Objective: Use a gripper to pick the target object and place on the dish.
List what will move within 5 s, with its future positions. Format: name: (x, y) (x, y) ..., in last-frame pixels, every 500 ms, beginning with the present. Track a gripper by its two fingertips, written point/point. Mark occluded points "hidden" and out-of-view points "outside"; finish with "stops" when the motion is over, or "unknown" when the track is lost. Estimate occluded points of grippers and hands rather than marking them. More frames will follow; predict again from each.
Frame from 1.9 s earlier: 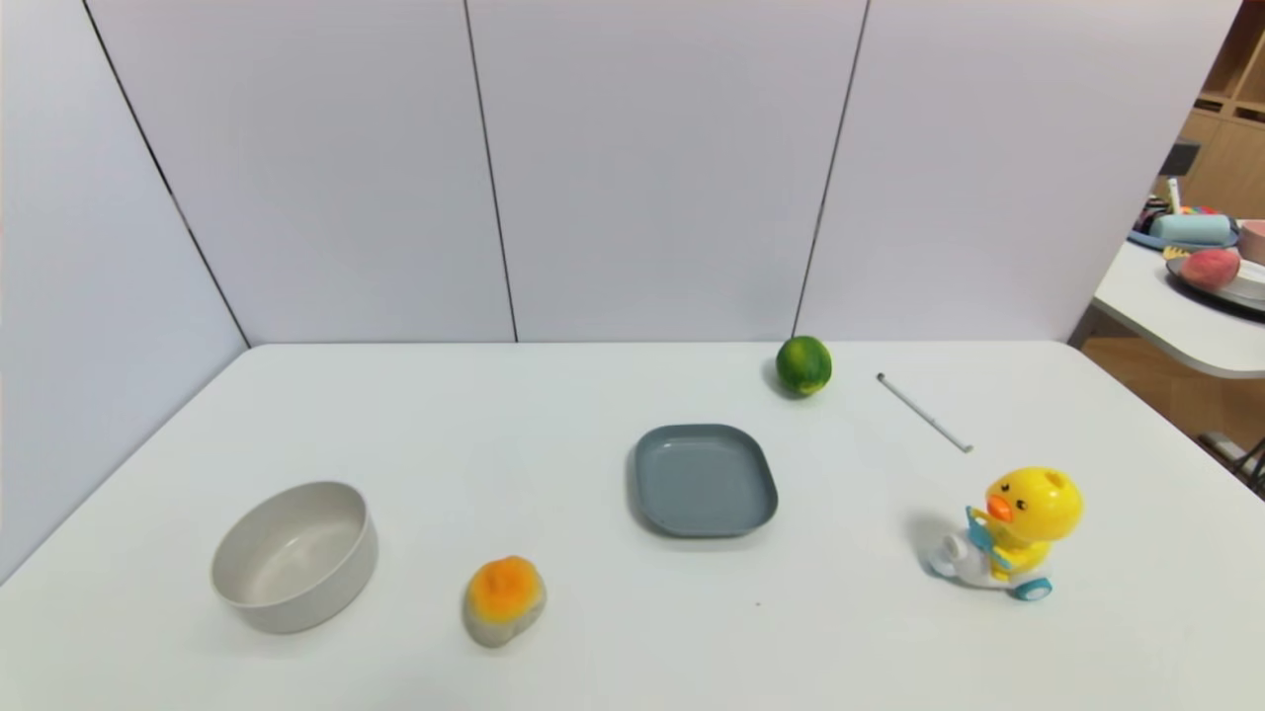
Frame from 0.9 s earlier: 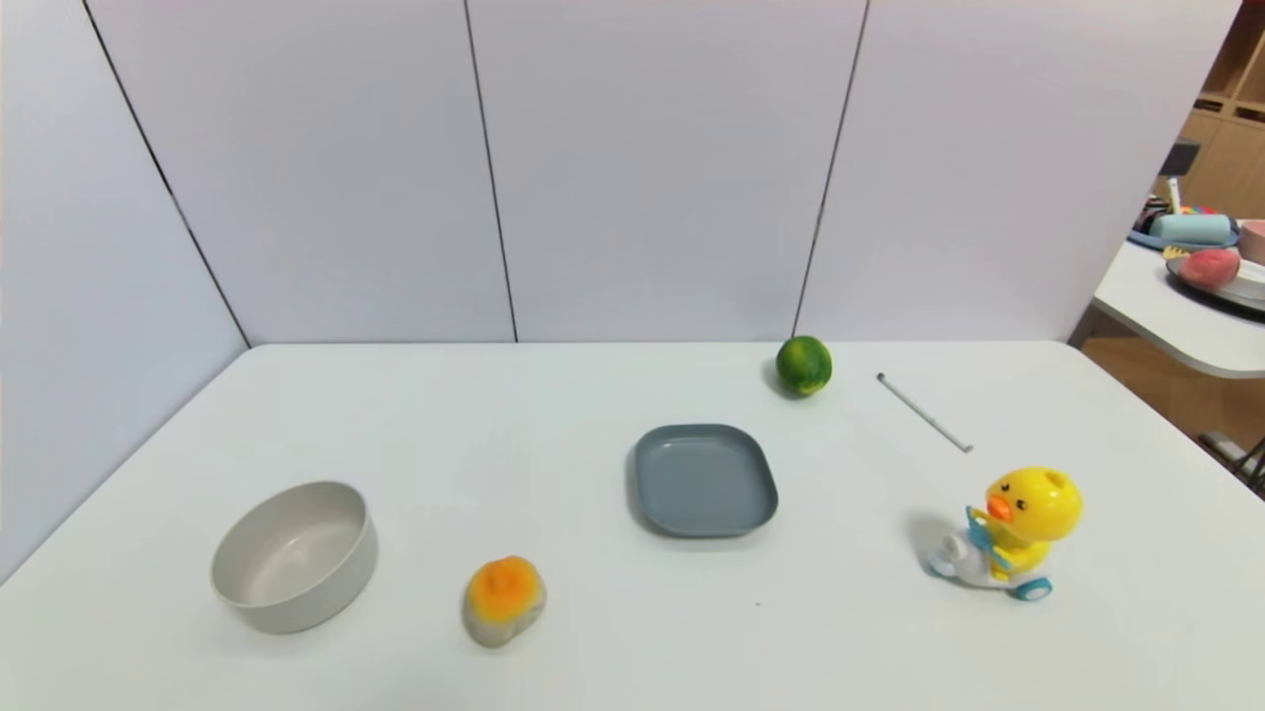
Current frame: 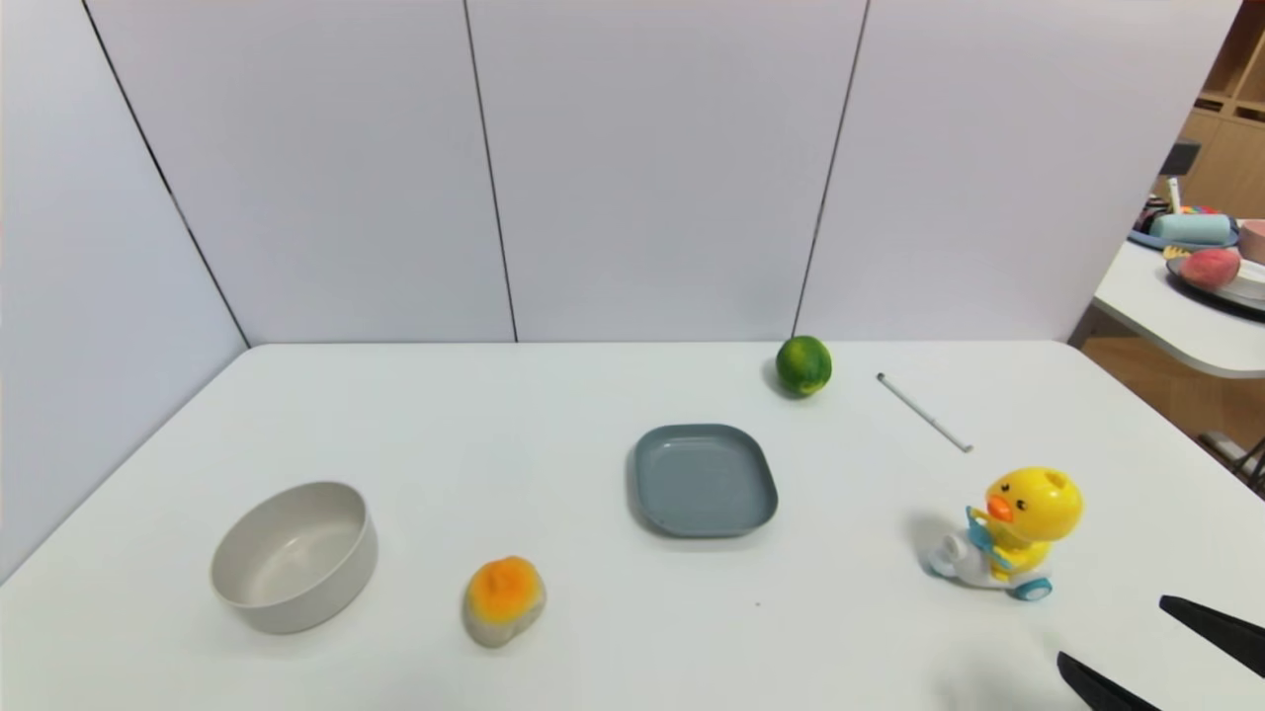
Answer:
robot's right gripper: (1059, 657)/(1161, 606) (994, 603)/(1094, 575) (992, 581)/(1097, 570) (980, 556)/(1084, 553) (970, 547)/(1071, 545) (972, 540)/(1073, 543) (972, 541)/(1073, 544) (974, 532)/(1075, 536) (972, 526)/(1073, 533) (965, 526)/(1064, 533) (960, 526)/(1058, 534)

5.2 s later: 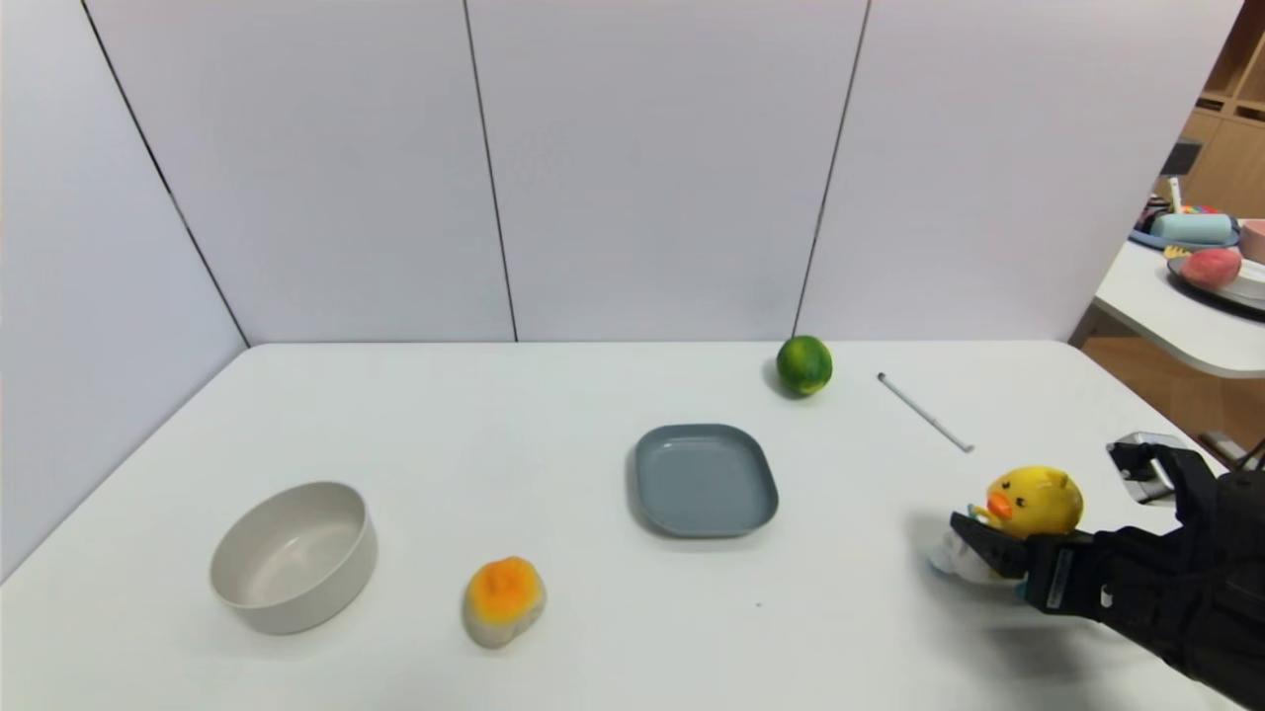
yellow toy duck on scooter: (1012, 533) (1014, 533) (1033, 535) (1023, 522) (996, 488) (991, 478) (943, 425) (858, 401) (759, 407) (703, 416) (703, 428)
robot's right gripper: (959, 522)/(1057, 530) (960, 521)/(1058, 530) (979, 524)/(1037, 529) (980, 518)/(1036, 523) (991, 475)/(1007, 476) (989, 471)/(1005, 471) (945, 414)/(962, 410) (838, 367)/(853, 362) (725, 394)/(739, 389) (692, 417)/(706, 411) (705, 423)/(718, 418)

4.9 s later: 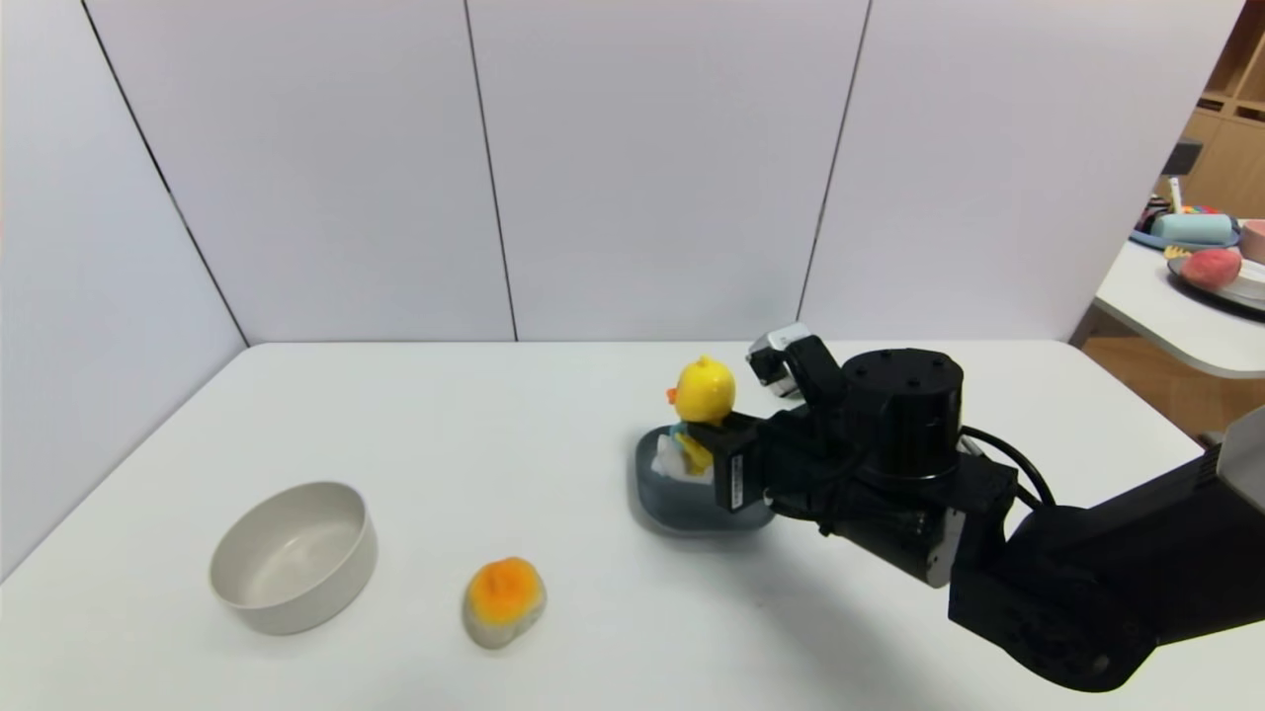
yellow toy duck on scooter: (700, 425) (713, 436) (706, 440) (701, 439) (698, 440) (695, 446) stops
robot's right gripper: (697, 422)/(711, 416) (711, 434)/(724, 428) (705, 438)/(719, 432) (701, 442)/(714, 436) (697, 444)/(710, 438) (683, 450)/(727, 430) (672, 447)/(737, 419) (675, 431)/(750, 401) (702, 376)/(790, 346) (910, 214)/(1027, 189) outside

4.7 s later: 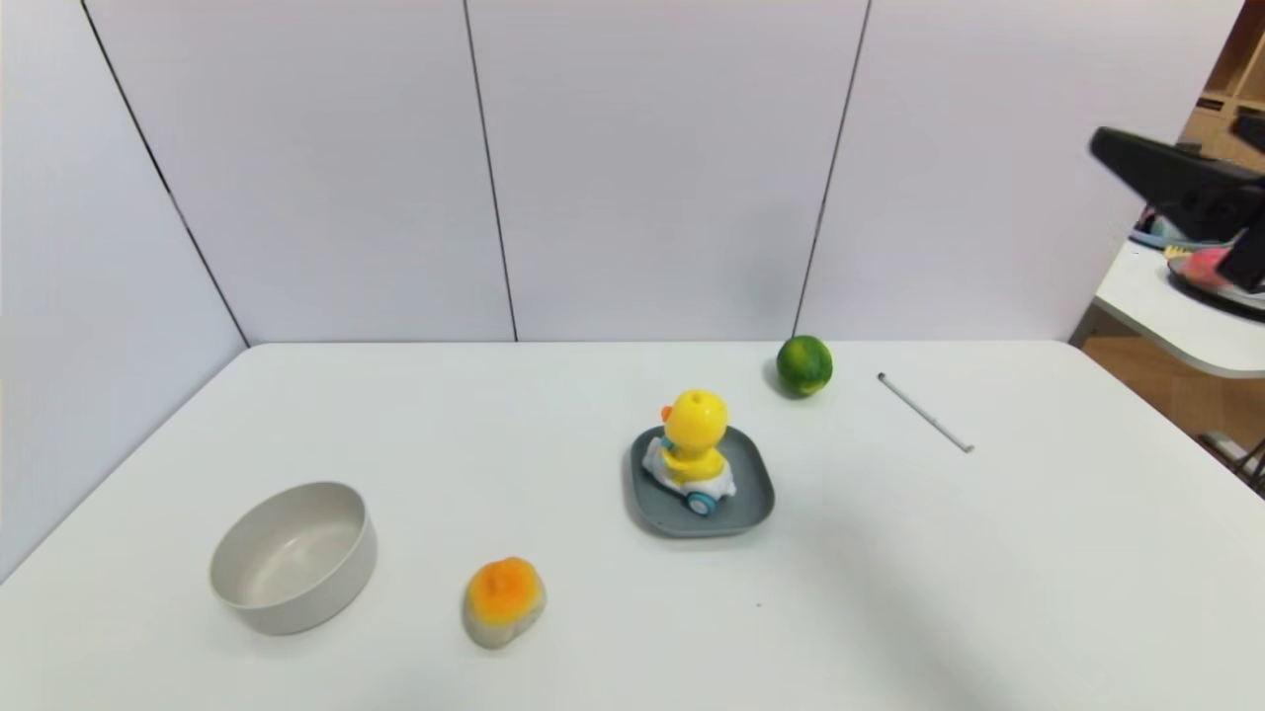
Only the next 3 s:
robot's right gripper: (1088, 143)/(1227, 128) outside outside outside outside stops

